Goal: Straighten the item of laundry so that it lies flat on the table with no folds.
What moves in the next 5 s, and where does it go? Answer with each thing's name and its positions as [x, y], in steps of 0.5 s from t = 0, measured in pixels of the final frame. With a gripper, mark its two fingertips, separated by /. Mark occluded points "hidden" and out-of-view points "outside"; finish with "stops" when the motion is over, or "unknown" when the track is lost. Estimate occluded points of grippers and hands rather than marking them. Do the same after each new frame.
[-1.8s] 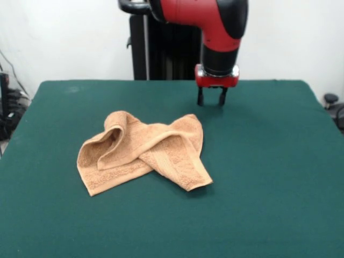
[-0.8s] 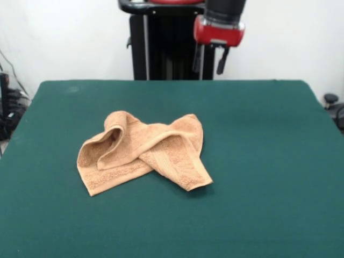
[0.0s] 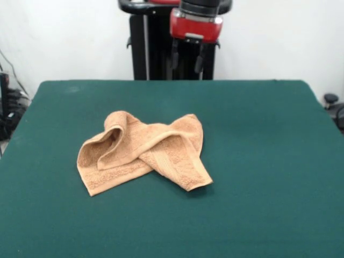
gripper: [195, 72]/[176, 69] [191, 79]/[172, 75] [193, 80]/[175, 77] [197, 80]/[178, 77] [204, 76]/[186, 73] [219, 74]/[201, 72] [217, 84]/[198, 82] [211, 102]/[191, 99] [208, 137]/[188, 135] [197, 166]/[176, 164] [191, 180]/[171, 178]

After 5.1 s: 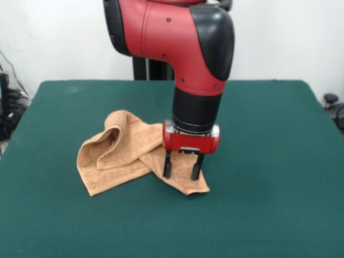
gripper: [192, 180]/[172, 178] [199, 180]/[178, 178] [204, 177]/[182, 175] [219, 172]/[196, 170] [233, 173]/[209, 171] [228, 174]/[205, 172] [218, 175]/[194, 173] [216, 178]/[193, 176] [221, 180]/[200, 179] [220, 184]/[199, 183] [220, 185]/[199, 183]

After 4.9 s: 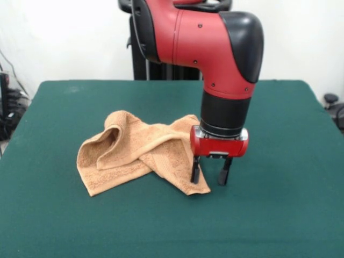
gripper: [220, 185]/[199, 183] [219, 185]/[198, 183] [219, 185]/[198, 183] [219, 185]/[198, 183] [219, 185]/[199, 183] [219, 185]/[199, 183] [207, 184]/[207, 184] [207, 185]/[207, 185] [202, 180]/[202, 180] [195, 165]/[195, 165] [193, 159]/[193, 159]

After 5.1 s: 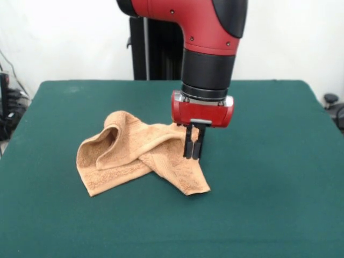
gripper: [193, 159]/[193, 159] [205, 160]/[182, 157] [197, 160]/[175, 157] [200, 159]/[177, 157] [209, 156]/[187, 154] [210, 150]/[189, 149] [203, 146]/[183, 145] [193, 145]/[173, 144] [191, 146]/[171, 144] [194, 148]/[174, 146] [190, 148]/[181, 147]

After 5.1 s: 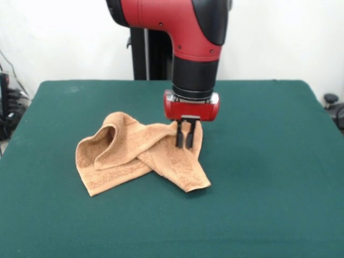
orange towel: [143, 154] [143, 154] [143, 154] [142, 152] [141, 148] [140, 144] [138, 142] [138, 140] [138, 137] [137, 133] [131, 130]
gripper: [188, 148]/[183, 147] [185, 148]/[185, 148] [185, 148]/[185, 148] [185, 140]/[185, 140] [185, 126]/[185, 126] [183, 114]/[183, 114] [175, 107]/[175, 107] [173, 99]/[173, 99] [179, 93]/[179, 93] [170, 85]/[170, 85] [158, 80]/[158, 80]

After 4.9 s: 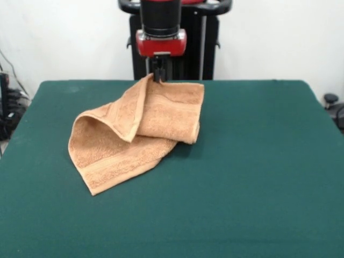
orange towel: [133, 131] [123, 128] [119, 127] [119, 126] [117, 128] [118, 126] [117, 122] [115, 119] [113, 117] stops
gripper: [162, 80]/[162, 80] [146, 80]/[146, 80] [130, 79]/[130, 79] [122, 78]/[122, 78] [122, 80]/[122, 80] [112, 77]/[112, 77] [106, 72]/[106, 72] [101, 71]/[101, 71] [99, 70]/[99, 70] [103, 71]/[103, 71] [102, 71]/[102, 71]

